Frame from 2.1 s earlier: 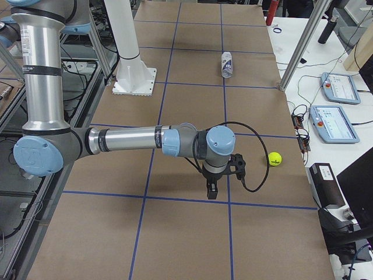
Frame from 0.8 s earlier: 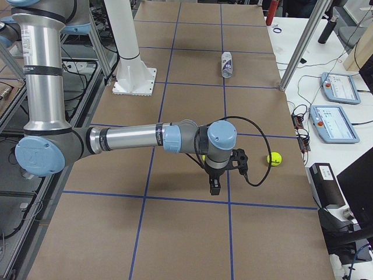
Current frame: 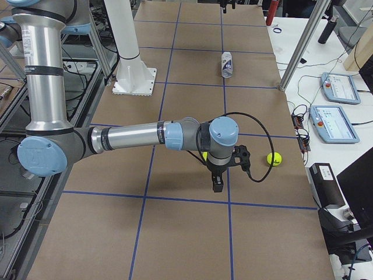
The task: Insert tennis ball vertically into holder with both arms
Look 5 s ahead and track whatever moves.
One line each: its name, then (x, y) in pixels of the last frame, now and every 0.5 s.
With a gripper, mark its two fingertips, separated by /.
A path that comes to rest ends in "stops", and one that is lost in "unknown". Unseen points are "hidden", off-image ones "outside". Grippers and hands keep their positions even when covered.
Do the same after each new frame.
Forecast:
robot's left gripper: (232, 10)/(224, 14) (230, 22)/(221, 25) (228, 33)/(218, 36) (231, 41)/(219, 44) (237, 52)/(224, 54) (238, 59)/(225, 61) (233, 65)/(220, 67) (231, 68)/(218, 70) (234, 69)/(221, 71) stops

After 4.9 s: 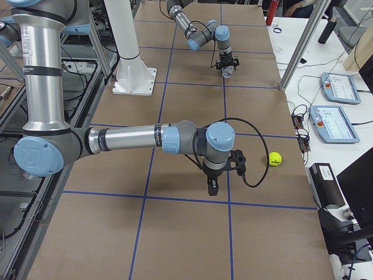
clear tennis ball can: (227, 65) (227, 65) (227, 65) (226, 65) (226, 61) (226, 57) (225, 55) (222, 58) (220, 62) (218, 65) (217, 66)
robot's left gripper: (234, 70)/(222, 72) (233, 71)/(221, 73) (232, 72)/(220, 74) (232, 72)/(220, 74) (235, 67)/(224, 70) (235, 52)/(225, 58) (233, 38)/(224, 43) (230, 39)/(221, 42) (225, 47)/(216, 50) (223, 52)/(215, 55) (224, 51)/(215, 54)

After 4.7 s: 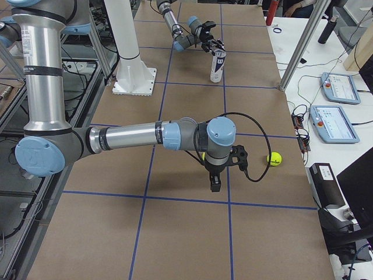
yellow tennis ball: (209, 156) (209, 156) (209, 156) (209, 156) (209, 156) (209, 156) (209, 156) (209, 156) (209, 156) (213, 151) (219, 143)
robot's left gripper: (223, 52)/(215, 55) (224, 50)/(213, 54) (224, 50)/(213, 54) (224, 42)/(212, 45) (227, 28)/(217, 31) (228, 21)/(220, 25) (226, 23)/(218, 27) (222, 27)/(214, 31) stops
robot's right gripper: (211, 167)/(214, 188) (211, 167)/(214, 188) (211, 167)/(214, 187) (213, 163)/(216, 183) (222, 138)/(229, 156) (216, 126)/(217, 143) (207, 141)/(210, 156) (203, 147)/(206, 161) (205, 148)/(209, 162) (207, 150)/(211, 163) (211, 150)/(215, 159)

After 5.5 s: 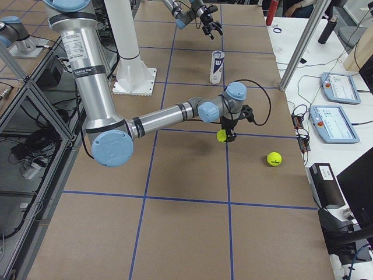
yellow tennis ball: (224, 136) (234, 109) (232, 95) (229, 83) (227, 75) (227, 75) (227, 76) (227, 76) (227, 74) (226, 70) (222, 59)
robot's left gripper: (220, 36)/(212, 40) (210, 53)/(201, 56) (211, 61)/(202, 65) (213, 64)/(205, 69) (214, 66)/(206, 71) (217, 65)/(209, 70) (218, 66)/(210, 72) (219, 68)/(211, 73) (220, 68)/(212, 74) stops
robot's right gripper: (223, 131)/(228, 141) (235, 104)/(238, 114) (234, 85)/(235, 95) (230, 73)/(231, 84) (229, 70)/(230, 81) (229, 72)/(230, 83) (229, 73)/(230, 83) (229, 72)/(230, 83) (229, 71)/(230, 81) (228, 66)/(229, 76) (225, 55)/(225, 65)

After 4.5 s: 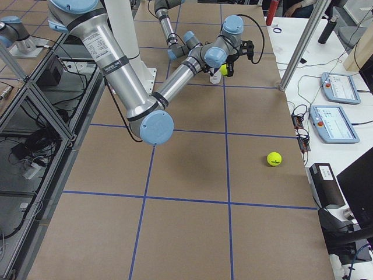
yellow tennis ball: (226, 69) (222, 58) (219, 52) (217, 47) (218, 48) (220, 50) (219, 58) (217, 70) (215, 78) stops
robot's right gripper: (228, 66)/(229, 76) (225, 54)/(225, 64) (219, 44)/(220, 54) (219, 43)/(219, 52) (222, 46)/(223, 54) (222, 47)/(223, 56) (222, 45)/(222, 57) (222, 44)/(223, 56) (229, 49)/(230, 61) (250, 78)/(253, 90) (267, 117)/(273, 130)

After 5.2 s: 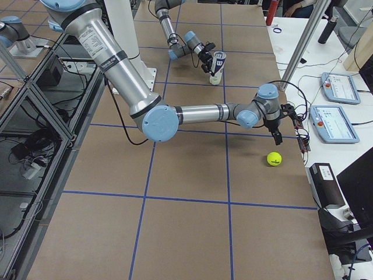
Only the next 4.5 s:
yellow tennis ball with black logo: (274, 159) (274, 159) (274, 159) (274, 159) (274, 159) (275, 160) (277, 154) (281, 143) (276, 122) (257, 82)
robot's right gripper: (271, 132)/(278, 144) (275, 151)/(283, 164) (277, 148)/(284, 160) (271, 149)/(277, 161) (268, 155)/(275, 167) (270, 155)/(276, 166) (272, 157)/(276, 165) (278, 144)/(283, 153) (277, 120)/(281, 129) (258, 81)/(260, 90)

